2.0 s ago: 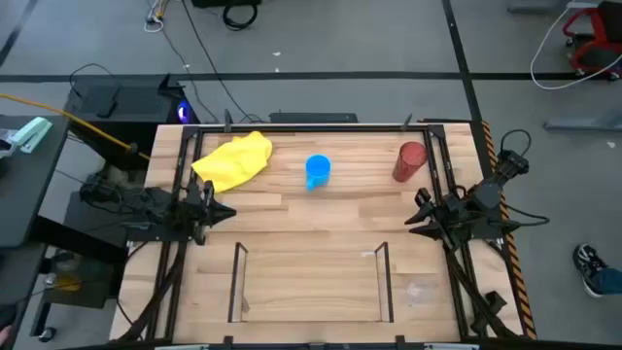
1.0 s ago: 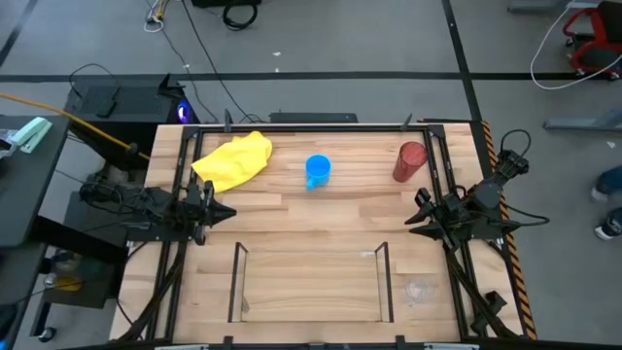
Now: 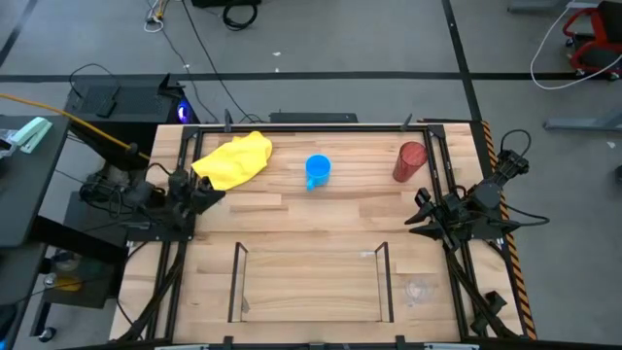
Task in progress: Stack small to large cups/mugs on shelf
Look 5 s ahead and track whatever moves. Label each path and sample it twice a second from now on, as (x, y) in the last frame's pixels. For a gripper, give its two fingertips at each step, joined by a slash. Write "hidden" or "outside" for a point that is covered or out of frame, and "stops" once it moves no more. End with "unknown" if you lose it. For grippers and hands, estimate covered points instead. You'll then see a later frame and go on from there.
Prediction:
blue plastic mug: (318, 171) (318, 171) (318, 171) (318, 171) (318, 171) (318, 171) (318, 171) (318, 171) (317, 172) (316, 174) (315, 186)
robot's left gripper: (226, 192)/(226, 193) (216, 178)/(215, 179) (189, 152)/(189, 153) (225, 147)/(225, 148) (263, 146)/(265, 148) (296, 147)/(300, 150) (305, 154)/(309, 158) (308, 153)/(313, 158) (305, 158)/(310, 162) (307, 161)/(309, 162) (307, 170)/(307, 171)
robot's right gripper: (407, 231)/(403, 223) (408, 230)/(404, 222) (412, 225)/(408, 218) (413, 225)/(408, 217) (417, 220)/(412, 213) (414, 200)/(409, 197) (412, 194)/(408, 191) (410, 194)/(406, 191) stops

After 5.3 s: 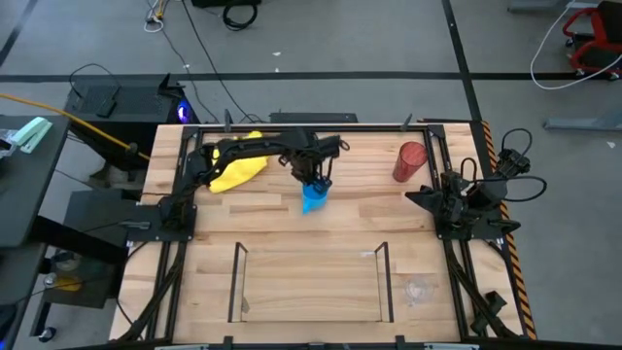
blue plastic mug: (315, 194) (314, 201) (314, 207) (314, 213) stops
robot's left gripper: (307, 184)/(307, 184) (307, 196)/(307, 196) (306, 198)/(307, 198) (305, 202)/(306, 202) (305, 205)/(306, 206) (304, 204)/(306, 206) (302, 202)/(309, 206) (299, 190)/(306, 197) (288, 186)/(294, 195) (278, 189)/(283, 198) (278, 190)/(283, 197)
robot's right gripper: (407, 196)/(404, 194) (405, 199)/(401, 197) (396, 207)/(396, 204) (392, 221)/(395, 216) (403, 226)/(407, 220) (404, 229)/(408, 223) (406, 233)/(410, 228) (426, 255)/(431, 250) (439, 273)/(445, 269) (433, 284)/(440, 279) (428, 284)/(435, 279)

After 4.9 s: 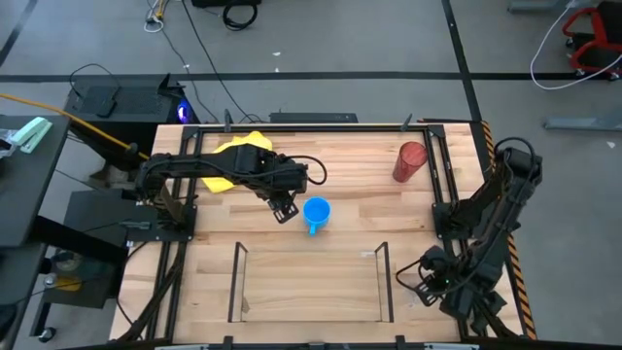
small clear cup: (418, 293) (418, 293) (419, 293) (425, 291) (421, 278) (383, 245) (347, 227) (329, 243) (328, 266) (319, 275) (315, 279)
robot's left gripper: (278, 190)/(283, 197) (278, 190)/(282, 197) (277, 190)/(281, 197) (269, 187)/(273, 195) (264, 184)/(268, 191) (264, 190)/(267, 197) (264, 198)/(267, 204) (264, 192)/(267, 197) (241, 168)/(244, 171) (219, 182)/(222, 185) (222, 183)/(226, 186)
robot's right gripper: (429, 285)/(436, 280) (424, 284)/(431, 280) (424, 280)/(425, 279) (443, 278)/(443, 277) (435, 265)/(435, 265) (395, 220)/(395, 220) (351, 197)/(351, 197) (336, 232)/(336, 232) (335, 247)/(335, 247) (318, 256)/(318, 256) (317, 264)/(317, 264)

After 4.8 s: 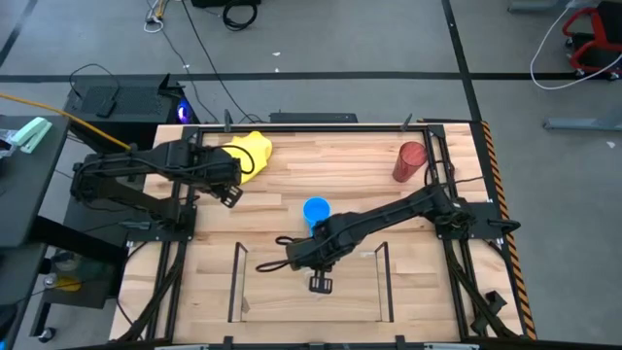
robot's left gripper: (220, 183)/(223, 186) (222, 183)/(226, 186) (222, 183)/(226, 186) (230, 185)/(234, 188) (274, 225)/(276, 228) (291, 259)/(293, 263) (296, 253)/(299, 260) (301, 254)/(306, 263) (303, 254)/(308, 264) (303, 258)/(307, 264) (297, 263)/(297, 263)
robot's right gripper: (317, 264)/(317, 264) (319, 262)/(319, 262) (318, 260)/(318, 258) (314, 262)/(316, 256) (356, 230)/(359, 224) (394, 240)/(398, 236) (402, 249)/(407, 244) (418, 255)/(423, 250) stops

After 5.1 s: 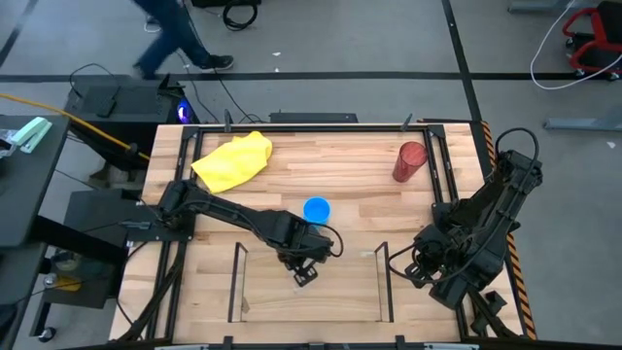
small clear cup: (305, 274) (289, 279) (286, 284) hidden hidden hidden hidden hidden hidden (276, 290) (276, 290)
robot's left gripper: (294, 261)/(294, 262) (278, 264)/(278, 264) (276, 267)/(276, 267) (277, 268)/(277, 268) (276, 268)/(276, 268) (271, 268)/(271, 268) (267, 276)/(267, 276) (268, 276)/(269, 278) (267, 276)/(269, 278) (266, 267)/(271, 271) (278, 243)/(282, 247)
robot's right gripper: (418, 256)/(423, 252) (418, 256)/(423, 252) (416, 255)/(422, 251) (417, 255)/(421, 250) (418, 257)/(422, 252) (418, 258)/(422, 252) (417, 257)/(421, 252) (417, 258)/(421, 252) (417, 258)/(421, 253) (417, 259)/(421, 254) (402, 234)/(406, 229)

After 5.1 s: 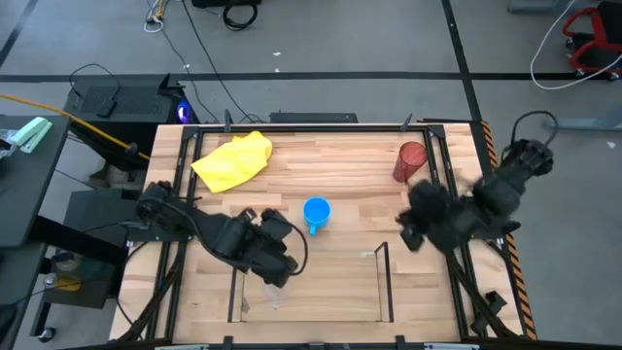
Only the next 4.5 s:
blue plastic mug: (316, 214) (316, 214) (316, 214) (316, 214) (316, 214) (316, 215) (315, 223) (316, 248) (318, 273) (319, 294)
robot's left gripper: (278, 237)/(281, 242) (272, 226)/(275, 229) (261, 268)/(262, 271) (252, 281)/(253, 284) stops
robot's right gripper: (396, 220)/(400, 215) (358, 185)/(362, 180) (334, 196)/(338, 189) (322, 200)/(326, 193) (321, 203)/(325, 197) (323, 199)/(323, 198) (323, 204)/(324, 204) (333, 246)/(334, 245) (327, 264)/(327, 264) (326, 273)/(326, 272)

